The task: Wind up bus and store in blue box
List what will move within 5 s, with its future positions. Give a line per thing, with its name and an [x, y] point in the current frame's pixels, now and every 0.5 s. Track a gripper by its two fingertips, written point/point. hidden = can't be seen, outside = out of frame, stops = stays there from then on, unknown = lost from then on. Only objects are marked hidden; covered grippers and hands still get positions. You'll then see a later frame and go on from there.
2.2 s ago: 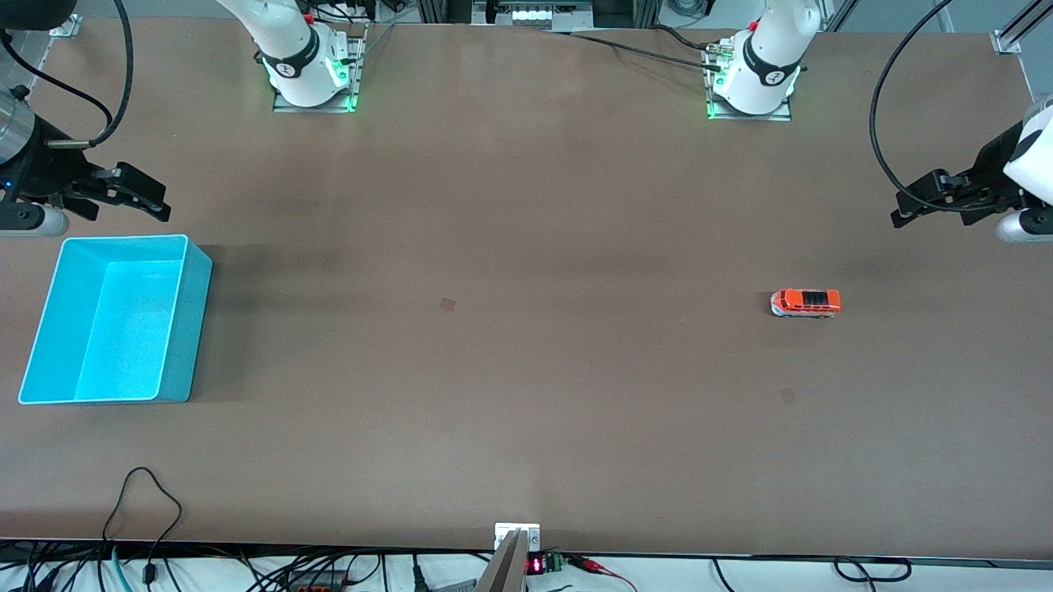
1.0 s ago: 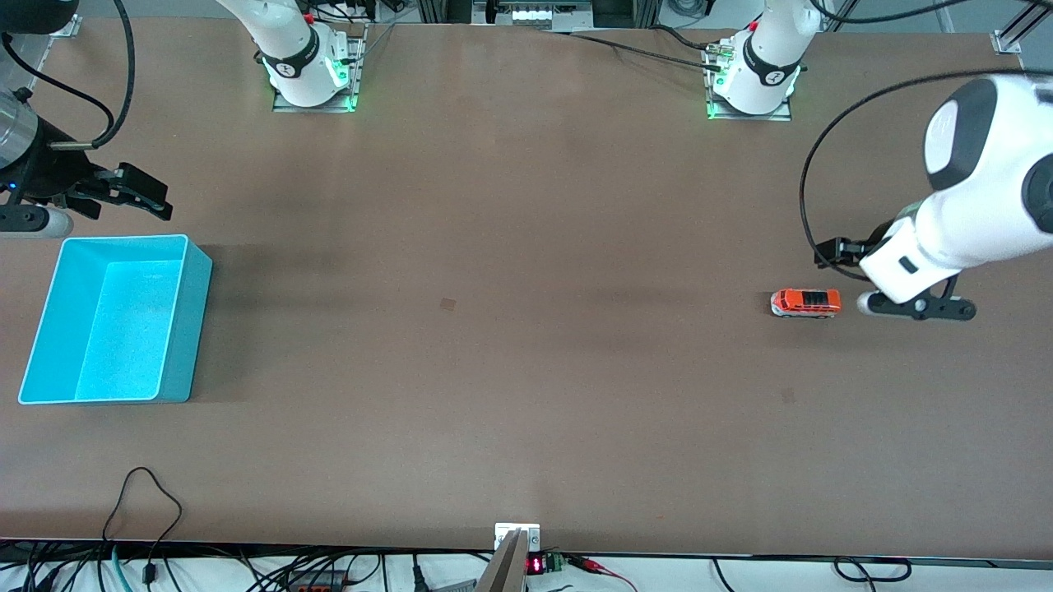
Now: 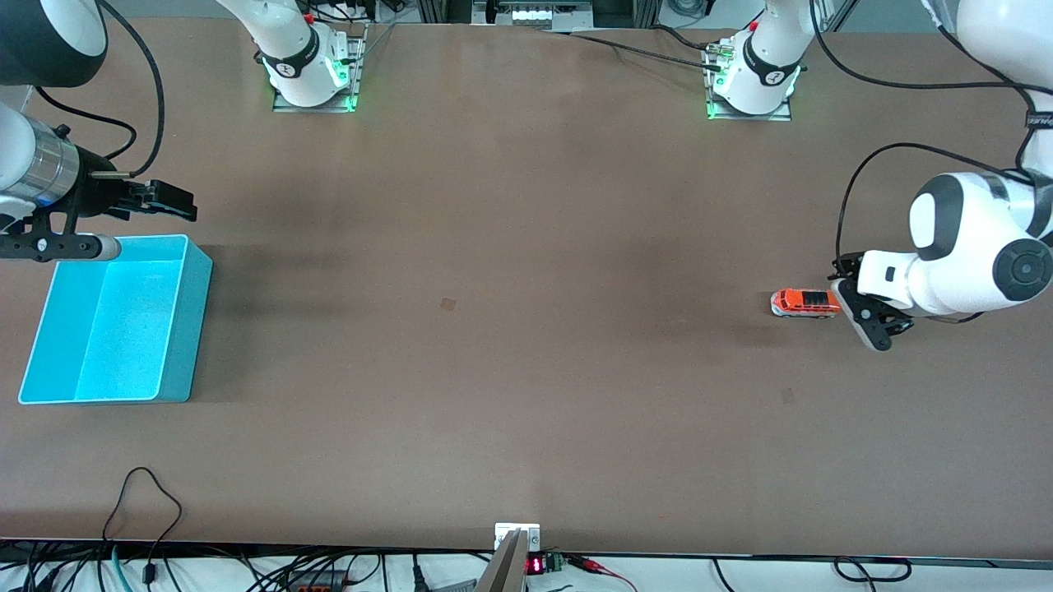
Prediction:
orange toy bus: [806, 303] [806, 303] [806, 303] [806, 303] [807, 304] [808, 305] [810, 306] [810, 306] [819, 305] [847, 303] [872, 301]
robot's left gripper: [832, 278]/[858, 318] [818, 286]/[830, 329] [809, 283]/[818, 325] [805, 277]/[814, 318] [808, 289]/[813, 317] [810, 293]/[815, 316] [811, 293]/[815, 316] [811, 293]/[815, 316] [818, 293]/[823, 315] [851, 291]/[856, 313] [882, 287]/[887, 309]

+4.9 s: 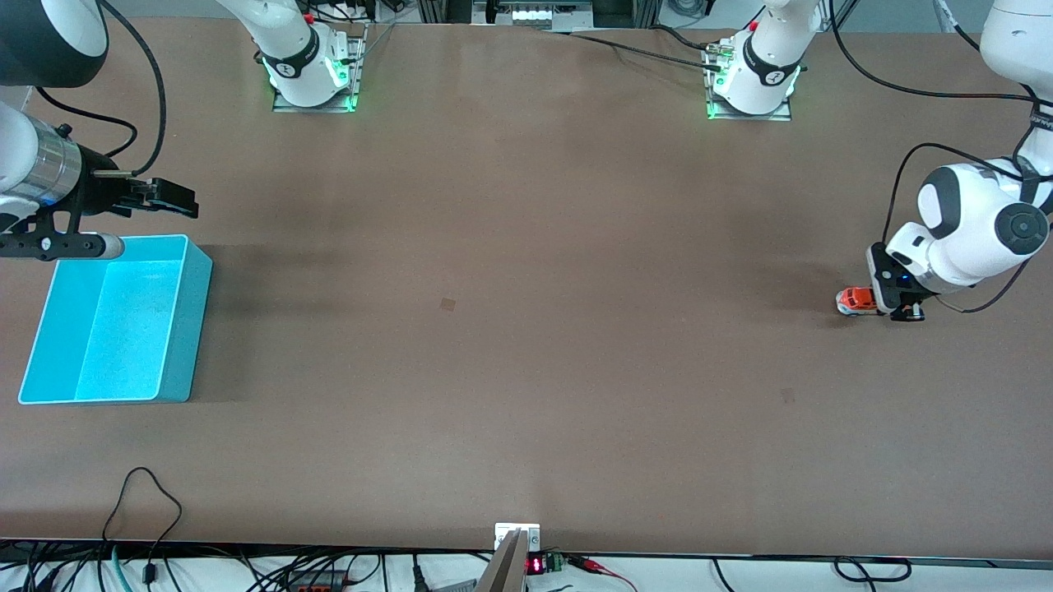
orange toy bus: [870, 301] [877, 299] [828, 300] [746, 303] [616, 307] [453, 313] [316, 320] [230, 324] stops
robot's left gripper: [876, 288]/[881, 310] [878, 277]/[885, 311] [883, 265]/[888, 307] [880, 266]/[882, 309] [851, 287]/[855, 333] [879, 301]/[909, 346] [866, 311]/[920, 334] [895, 319]/[955, 327] [917, 289]/[974, 285] [907, 266]/[966, 264] [887, 251]/[945, 248]
robot's right gripper: [132, 211]/[193, 211] [132, 211]/[193, 211] [132, 211]/[193, 211] [132, 211]/[193, 211] [132, 210]/[193, 211] [132, 210]/[193, 211] [132, 210]/[193, 210] [137, 214]/[192, 191] [153, 220]/[197, 185] [167, 221]/[208, 184] [174, 248]/[213, 209]

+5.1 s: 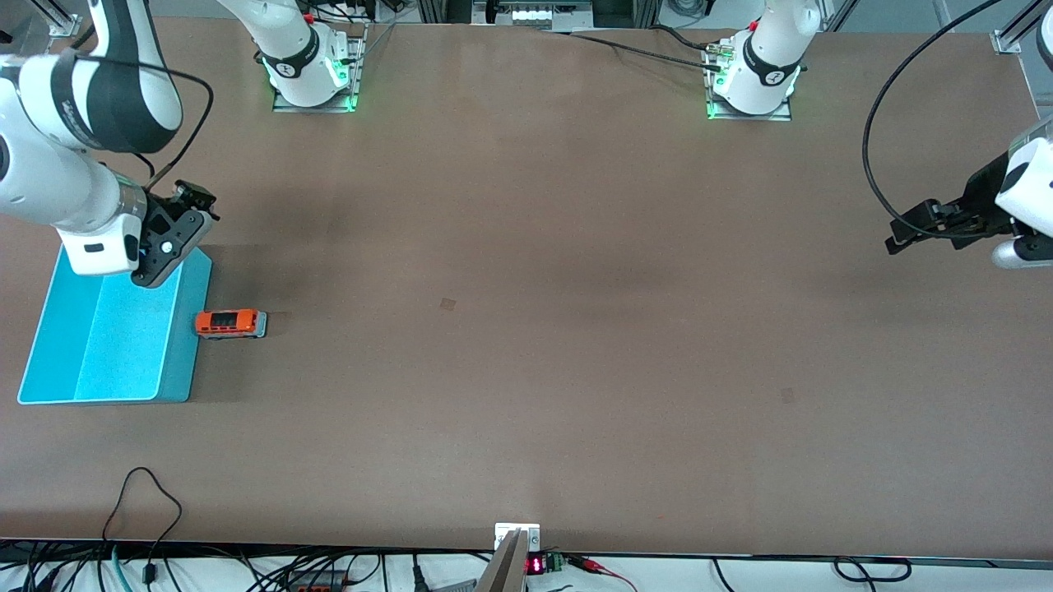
orange toy bus: [230, 324] [230, 324] [230, 324] [230, 324] [230, 324] [230, 324] [233, 325] [217, 320] [169, 304] [129, 292] [120, 296]
robot's left gripper: [892, 247]/[951, 243] [901, 225]/[963, 224] stops
robot's right gripper: [176, 259]/[212, 218] [186, 304]/[202, 258] [205, 326]/[215, 283] [218, 338]/[226, 295] [226, 340]/[234, 298] [231, 341]/[239, 301] [235, 334]/[239, 312] [240, 338]/[253, 315] [178, 315]/[207, 304] [111, 298]/[140, 295] [105, 304]/[132, 304]

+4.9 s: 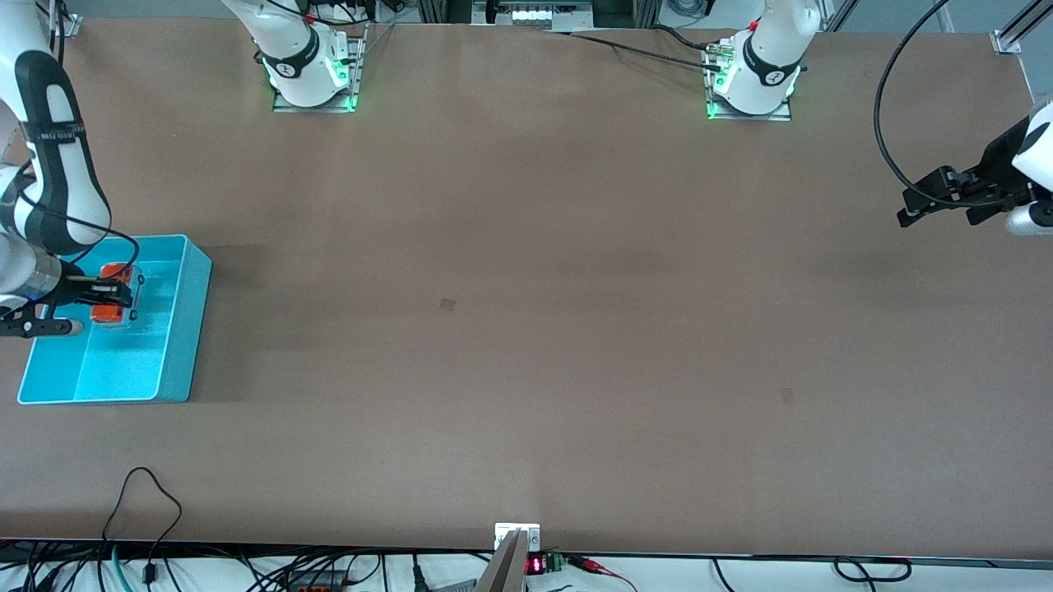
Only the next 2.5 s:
orange toy bus: [115, 294] [133, 301] stops
robot's right gripper: [102, 302]/[129, 302] [121, 308]/[146, 308] [97, 312]/[142, 313] [32, 301]/[89, 301] [43, 237]/[102, 244] [74, 200]/[134, 205]

